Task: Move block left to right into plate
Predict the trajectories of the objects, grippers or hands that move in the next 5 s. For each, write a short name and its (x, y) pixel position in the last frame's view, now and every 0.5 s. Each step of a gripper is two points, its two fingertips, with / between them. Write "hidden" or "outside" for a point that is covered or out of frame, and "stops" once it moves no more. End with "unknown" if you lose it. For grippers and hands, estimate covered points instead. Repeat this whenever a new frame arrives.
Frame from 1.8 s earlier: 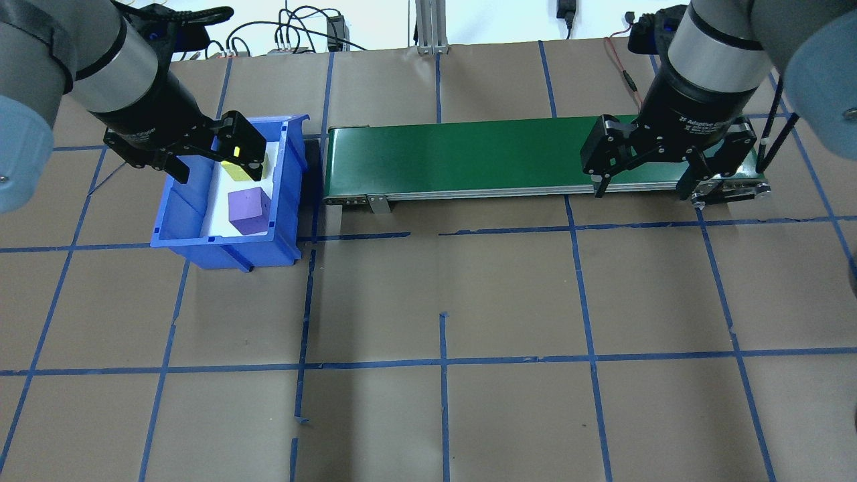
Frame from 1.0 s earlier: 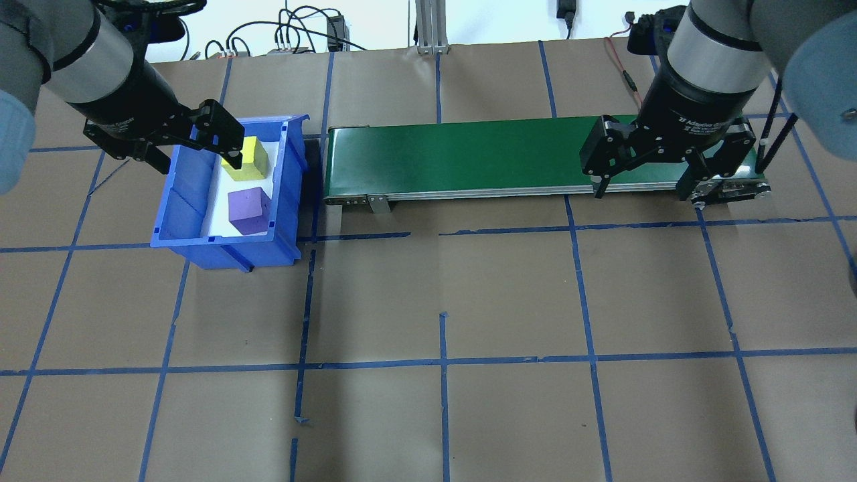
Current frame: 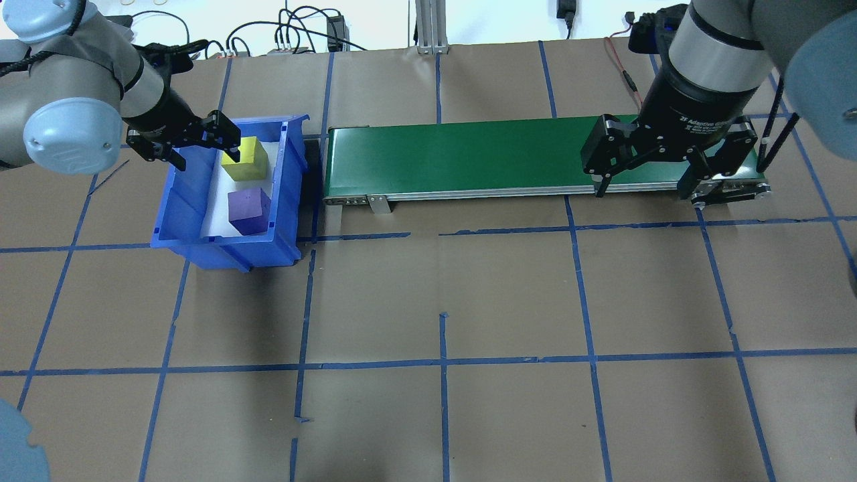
purple block: (249, 210) (249, 210) (249, 210) (249, 210) (249, 210) (246, 208) (238, 169) (253, 123) (314, 102) (355, 123) (366, 138)
robot's left gripper: (186, 166)/(236, 157) (201, 180)/(246, 168) (210, 203)/(257, 189) (213, 209)/(260, 195) (220, 212)/(262, 199) (237, 215)/(258, 208) (223, 180)/(243, 174) (223, 113)/(244, 106) (305, 103)/(325, 96) (337, 129)/(373, 117) (324, 133)/(369, 120)

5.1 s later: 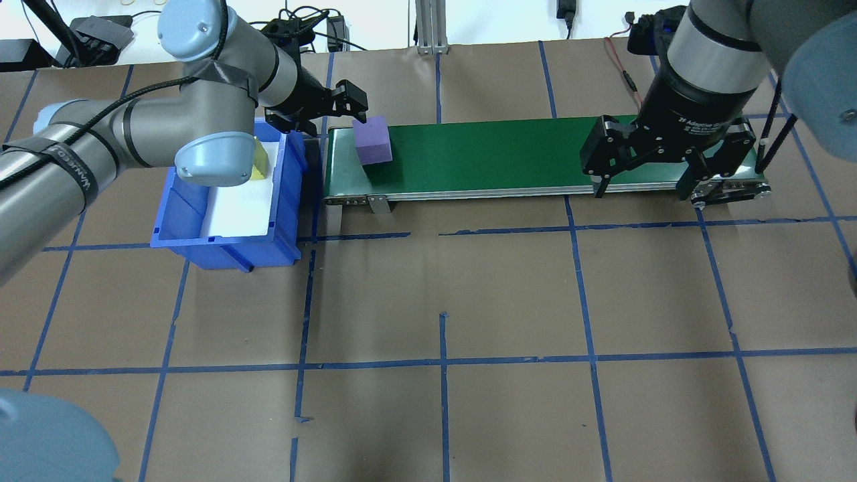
purple block: (372, 141) (388, 139) (404, 139) (422, 138) (439, 138) (456, 137) (474, 137) (491, 136) (509, 135) (526, 134) (543, 134)
yellow block: (245, 158) (245, 158) (245, 158) (245, 158) (245, 158) (245, 159) (240, 145) (260, 116) (325, 118) (360, 141) (385, 147)
robot's left gripper: (317, 130)/(363, 117) (249, 117)/(296, 106) (215, 120)/(260, 112) (221, 127)/(264, 119) (217, 139)/(260, 132) (231, 151)/(259, 147) (238, 153)/(253, 152) (249, 101)/(267, 100) (323, 111)/(341, 110) (344, 134)/(389, 132) (338, 124)/(387, 123)
robot's right gripper: (600, 191)/(678, 193) (601, 191)/(679, 193) (599, 191)/(677, 193) (600, 191)/(678, 193) (615, 191)/(694, 189) (627, 161)/(703, 158) (636, 141)/(698, 142) (634, 128)/(688, 123) (601, 116)/(647, 114) (578, 105)/(620, 108) (555, 109)/(597, 114)

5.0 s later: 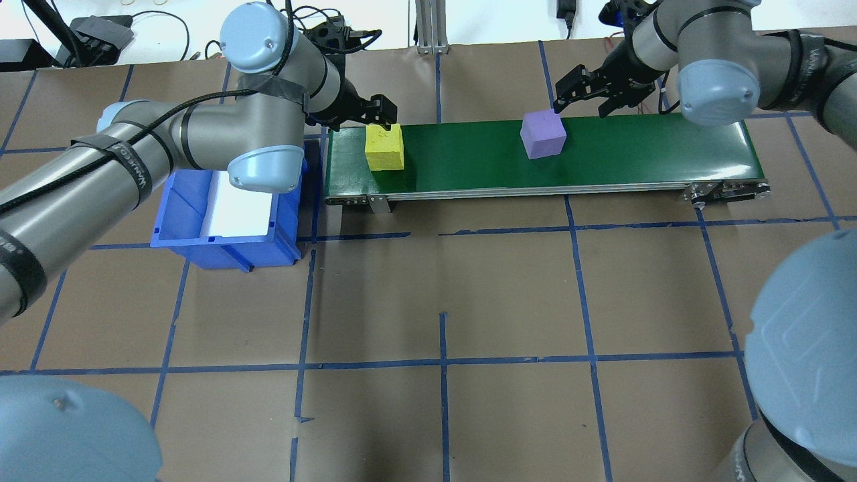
purple block: (542, 134) (562, 134) (581, 135) (662, 138) (797, 188) hidden hidden hidden hidden hidden hidden
yellow block: (384, 147) (403, 146) (420, 146) (438, 144) (457, 144) (476, 143) (493, 142) (510, 142) (527, 141) (545, 141) (563, 140)
robot's left gripper: (340, 125)/(388, 124) (278, 125)/(335, 125) (187, 154)/(253, 147) (182, 163)/(248, 155) (194, 166)/(259, 157) stops
robot's right gripper: (556, 109)/(599, 113) (547, 118)/(588, 123) (569, 132)/(582, 133) (655, 124)/(670, 124) (815, 179)/(831, 179) outside outside outside (758, 152)/(810, 156) (655, 123)/(702, 131) (570, 113)/(614, 123)

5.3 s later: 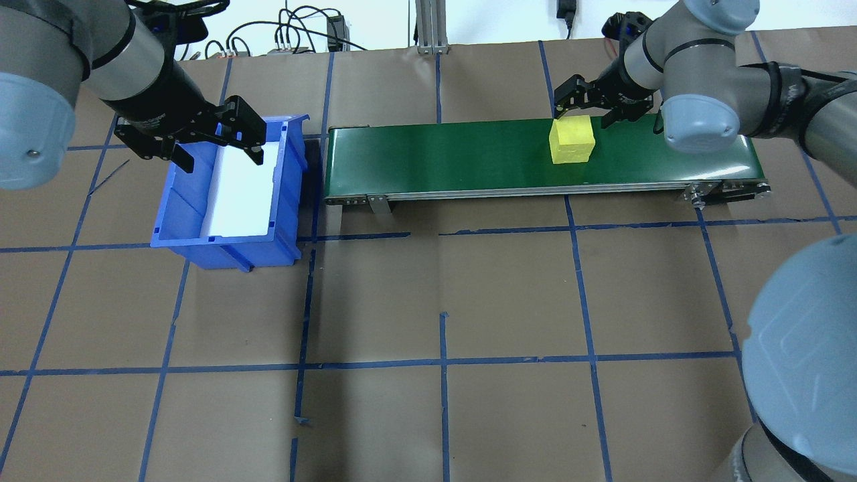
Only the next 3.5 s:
yellow block: (572, 139) (596, 140) (715, 169) (818, 241) hidden hidden hidden hidden
robot's right gripper: (560, 115)/(599, 124) (591, 132)/(594, 132) (697, 151)/(702, 150) (847, 260)/(854, 259) outside outside outside (777, 200)/(842, 200)

